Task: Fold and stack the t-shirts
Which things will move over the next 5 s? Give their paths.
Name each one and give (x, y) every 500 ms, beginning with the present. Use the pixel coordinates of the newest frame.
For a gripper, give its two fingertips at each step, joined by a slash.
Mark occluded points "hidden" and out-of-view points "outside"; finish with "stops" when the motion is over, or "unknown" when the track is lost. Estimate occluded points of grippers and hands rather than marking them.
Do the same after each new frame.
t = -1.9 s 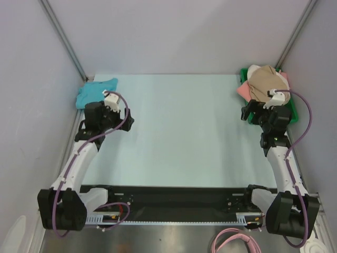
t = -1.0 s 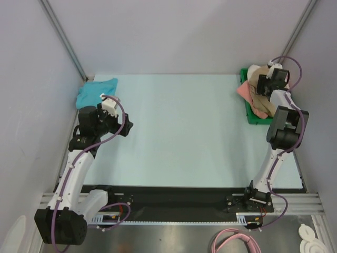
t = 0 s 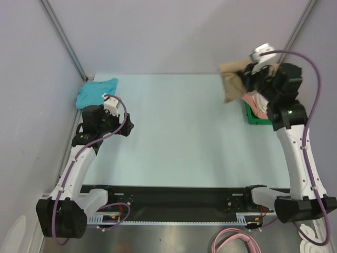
tan t-shirt: (244, 79) (202, 115) (191, 125) (191, 125) (192, 121) (204, 92) (202, 116) (202, 118) (203, 118) (203, 128) (186, 148)
robot's left gripper: (117, 119)/(133, 125) (119, 119)/(134, 127) (106, 117)/(124, 123) (101, 119)/(119, 123) (100, 118)/(118, 122) (118, 120)/(133, 128) (157, 121)/(165, 132) (181, 141)/(185, 150) (184, 142)/(185, 143) (152, 127)/(152, 127) (120, 127)/(128, 136)
robot's right gripper: (239, 71)/(239, 71) (210, 102)/(219, 95) (178, 148)/(180, 138) (164, 146)/(164, 141) (165, 106)/(165, 106) (243, 62)/(243, 62) (239, 97)/(239, 97) (239, 98)/(239, 98) (238, 99)/(238, 99) (244, 98)/(244, 98) (240, 111)/(240, 111)

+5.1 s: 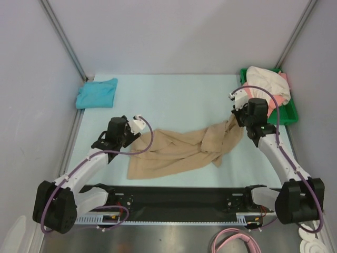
robot's left gripper: (119, 126)/(128, 136) (128, 132)/(135, 142) (130, 141)/(137, 153) (135, 145)/(137, 147) (138, 129)/(141, 132) (121, 136)/(128, 145) (119, 148)/(125, 156) (122, 152)/(127, 160) (124, 151)/(127, 156) (125, 150)/(125, 150) (115, 139)/(115, 139)

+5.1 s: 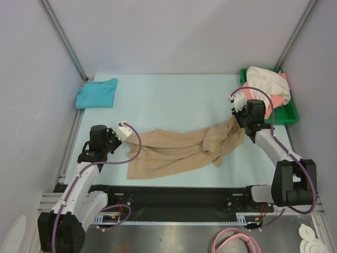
tan t-shirt: (184, 150) (183, 150) (183, 150) (183, 150) (183, 150) (183, 150) (182, 148) (178, 138) (186, 132) (205, 169) (187, 165)
robot's left gripper: (115, 139)/(115, 139) (117, 141)/(117, 141) (118, 143)/(118, 143) (118, 143)/(118, 143) (118, 143)/(118, 143) (118, 142)/(118, 142) (118, 142)/(118, 142) (103, 116)/(103, 116) (71, 111)/(71, 111) (38, 140)/(38, 140) (83, 99)/(83, 99)
robot's right gripper: (239, 118)/(242, 116) (230, 137)/(233, 128) (219, 153)/(220, 144) (219, 152)/(219, 143) (220, 152)/(219, 143) (218, 149)/(218, 149) (221, 132)/(221, 132) (253, 91)/(253, 91) (295, 75)/(295, 75) outside (277, 62)/(277, 62)

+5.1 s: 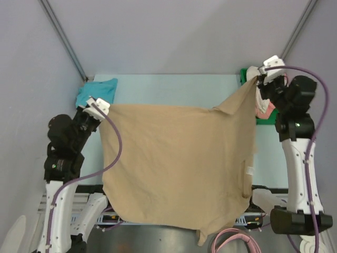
tan t-shirt: (182, 163) (182, 159) (178, 145) (176, 134) (176, 136) (176, 141) stops
robot's left gripper: (96, 104)/(96, 104) (116, 117)/(116, 117) (113, 103)/(113, 103) (112, 90)/(112, 90) (112, 96)/(112, 96) (112, 109)/(112, 109) (111, 112)/(111, 112) (111, 123)/(111, 123) (109, 122)/(115, 126) (123, 125)/(123, 125) (123, 130)/(123, 130)
robot's right gripper: (259, 76)/(259, 76) (238, 93)/(238, 93) (232, 80)/(232, 80) (230, 76)/(230, 76) (233, 85)/(233, 85) (234, 100)/(234, 100) (229, 107)/(229, 107) (227, 118)/(227, 118) (227, 121)/(227, 121) (226, 122)/(226, 122) (225, 111)/(225, 111)

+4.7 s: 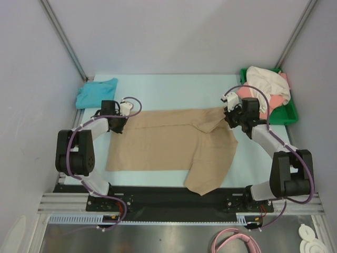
robot's right gripper: (226, 118)/(226, 118) (225, 106)/(225, 106) (219, 110)/(225, 106) (206, 132)/(209, 128) (205, 128)/(209, 123) (204, 127)/(208, 122) (205, 126)/(205, 126) (194, 132)/(196, 128) (212, 121)/(215, 118) (224, 119)/(228, 117) (221, 117)/(225, 115)

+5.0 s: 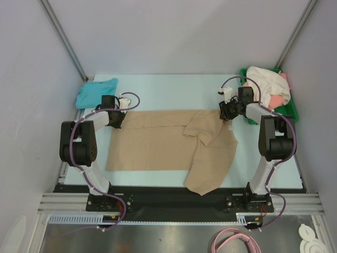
robot's left gripper: (120, 125)/(120, 125) (120, 125)/(120, 125) (119, 125)/(119, 125) (118, 123)/(118, 123) (113, 118)/(113, 118) (121, 128)/(121, 128) (123, 129)/(123, 129) (124, 130)/(124, 130) (124, 130)/(124, 130) (124, 130)/(124, 130) (124, 121)/(124, 121)
robot's right gripper: (221, 117)/(224, 115) (222, 118)/(224, 117) (226, 117)/(226, 117) (228, 115)/(228, 115) (230, 111)/(234, 108) (217, 142)/(219, 137) (212, 145)/(214, 139) (212, 141)/(214, 136) (214, 138)/(214, 137) (218, 139)/(219, 138) (218, 135)/(225, 126)

